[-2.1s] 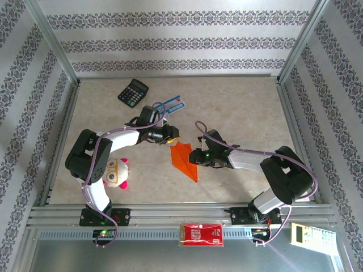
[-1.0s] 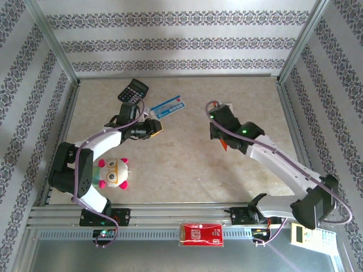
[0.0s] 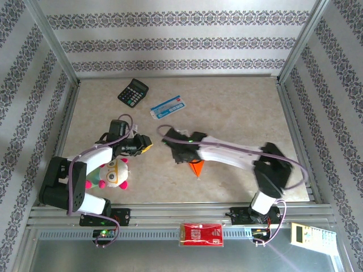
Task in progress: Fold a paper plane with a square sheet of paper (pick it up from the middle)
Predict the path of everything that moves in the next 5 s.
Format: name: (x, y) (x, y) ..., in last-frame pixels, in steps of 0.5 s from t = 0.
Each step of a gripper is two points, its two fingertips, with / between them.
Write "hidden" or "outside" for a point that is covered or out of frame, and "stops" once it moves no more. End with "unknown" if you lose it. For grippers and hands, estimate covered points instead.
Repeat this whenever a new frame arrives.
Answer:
orange folded paper: (193, 155) (192, 154) (190, 152) stops
robot's left gripper: (150, 146)/(153, 144) (183, 152)/(183, 151) (188, 151)/(189, 150) (183, 148)/(184, 148) (184, 145)/(186, 144) (183, 154)/(183, 154) (181, 159)/(181, 159) (181, 159)/(181, 159) (181, 159)/(181, 158) (179, 160)/(184, 162) (180, 160)/(187, 167)
robot's right gripper: (181, 155)/(185, 154) (193, 160)/(193, 160) (188, 161)/(188, 161) (196, 150)/(198, 151) (204, 153)/(208, 154) (199, 153)/(205, 155) (195, 153)/(202, 156) (193, 152)/(199, 155) (196, 152)/(197, 153) stops

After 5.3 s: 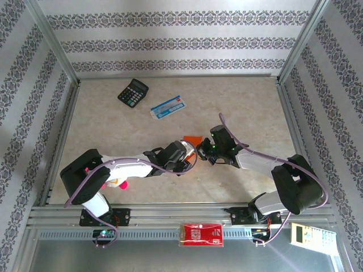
orange folded paper: (189, 151) (189, 152) (189, 153) (188, 156) (189, 160) (190, 163) (189, 163) stops
robot's left gripper: (181, 159)/(188, 165) (181, 158)/(186, 163) (182, 160)/(184, 162) (182, 162)/(183, 162) (188, 170)/(188, 170) stops
robot's right gripper: (194, 152)/(194, 152) (193, 152)/(193, 152) (193, 153)/(193, 153) (196, 148)/(198, 152) (202, 146)/(208, 149) (200, 148)/(205, 151) (195, 153)/(201, 154) (188, 159)/(192, 160) stops

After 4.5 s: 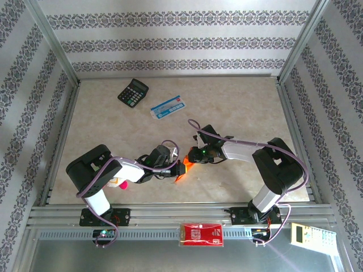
robot's left gripper: (186, 170)/(186, 170) (186, 170)/(186, 170) (181, 171)/(184, 170) (180, 171)/(183, 171) (181, 175)/(181, 175) (180, 176)/(182, 175) (181, 172)/(181, 172) (185, 173)/(185, 173) (183, 176)/(183, 176) stops

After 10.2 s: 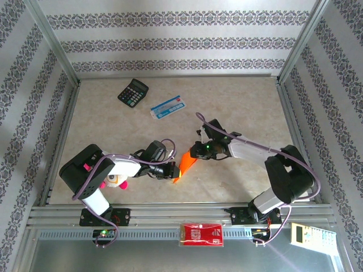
robot's left gripper: (180, 177)/(180, 177) (180, 176)/(180, 176) (180, 176)/(180, 176) (180, 177)/(180, 177) (180, 177)/(180, 177) (180, 177)/(180, 177) (180, 177)/(180, 177) (180, 177)/(180, 177) (178, 170)/(181, 169) (152, 151)/(157, 149) (152, 155)/(157, 152)
robot's right gripper: (191, 156)/(194, 156) (184, 170)/(185, 171) (182, 171)/(183, 171) (182, 171)/(183, 171) (187, 166)/(187, 167) (190, 162)/(191, 163) (197, 156)/(197, 157) (204, 148)/(204, 149) (205, 139)/(209, 141) (180, 156)/(192, 156) (188, 158)/(198, 158)

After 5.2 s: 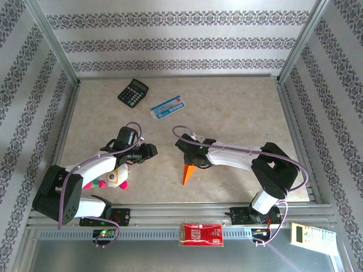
orange folded paper: (191, 161) (188, 158) (167, 147) (178, 154) (183, 155) (182, 153) (181, 151) stops
robot's left gripper: (153, 155)/(157, 153) (154, 154)/(160, 151) (147, 148)/(153, 144) (160, 160)/(166, 156) (167, 158)/(173, 155) (174, 152)/(177, 151) (169, 148)/(169, 147) (165, 148)/(168, 147) (172, 141)/(179, 141) (176, 146)/(182, 146) (179, 146)/(184, 146)
robot's right gripper: (190, 158)/(198, 159) (195, 155)/(195, 155) (174, 142)/(174, 142) (184, 152)/(184, 152) (189, 155)/(189, 155) (188, 154)/(188, 154) (189, 152)/(189, 152) (186, 150)/(187, 150) (186, 149)/(187, 150) (188, 151)/(190, 152) (193, 145)/(195, 147)

